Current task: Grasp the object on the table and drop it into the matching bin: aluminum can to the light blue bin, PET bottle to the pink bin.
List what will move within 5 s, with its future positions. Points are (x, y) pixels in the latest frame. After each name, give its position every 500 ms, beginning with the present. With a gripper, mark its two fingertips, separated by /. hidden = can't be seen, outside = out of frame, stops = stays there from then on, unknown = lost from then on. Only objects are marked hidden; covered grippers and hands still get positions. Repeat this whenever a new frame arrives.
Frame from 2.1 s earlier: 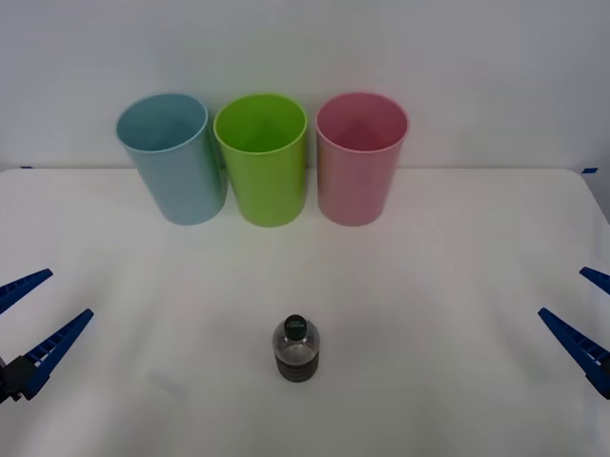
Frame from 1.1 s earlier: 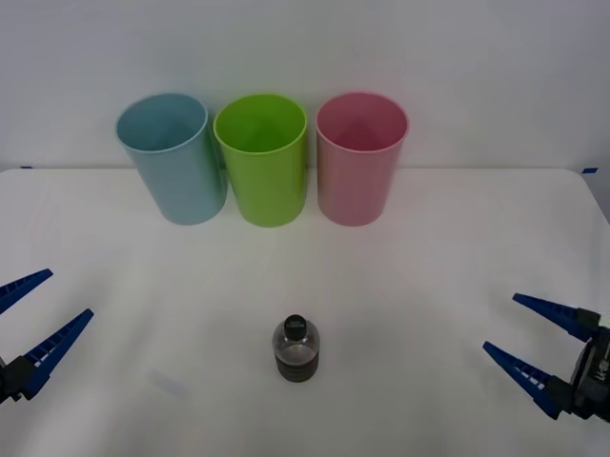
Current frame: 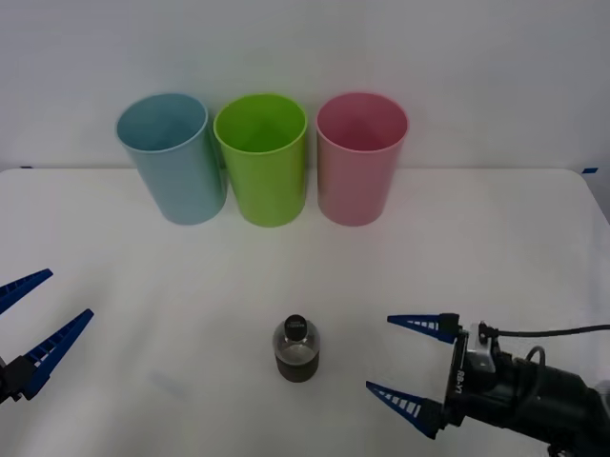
PET bottle with black cap: (296, 349) (296, 349) (296, 349) (297, 348) (298, 346) (298, 344) (301, 339) (327, 317) (363, 277) (393, 214) (409, 137)
robot's right gripper: (373, 379)/(393, 320) (328, 384)/(349, 323) (295, 380)/(320, 320) (273, 373)/(301, 314) (266, 370)/(293, 313) (272, 357)/(290, 321) (279, 343)/(286, 328) (304, 318)/(312, 304) (335, 275)/(346, 262) (361, 212)/(373, 201) (380, 130)/(394, 122)

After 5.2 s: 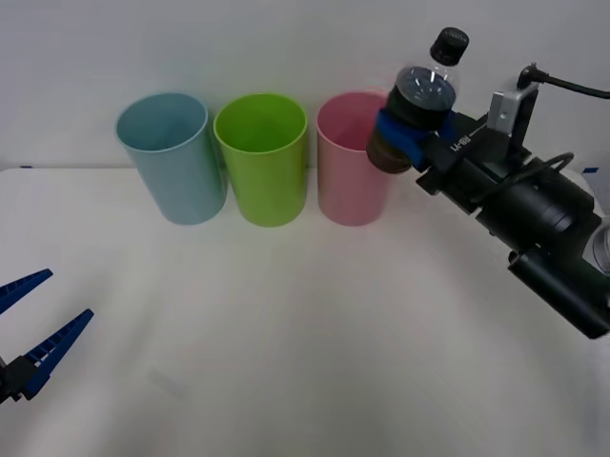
PET bottle with black cap: (415, 107) (396, 81) (376, 55) (369, 63) (350, 157) (351, 163) stops
robot's right gripper: (384, 104)/(398, 97) (378, 67)/(391, 62) (354, 52)/(367, 48) (344, 56)/(367, 49) (329, 61)/(381, 44) (347, 76)/(398, 56) (380, 132)/(429, 104) (426, 215)/(468, 175) (468, 285)/(508, 236) (501, 342)/(533, 289) (519, 375)/(546, 317)

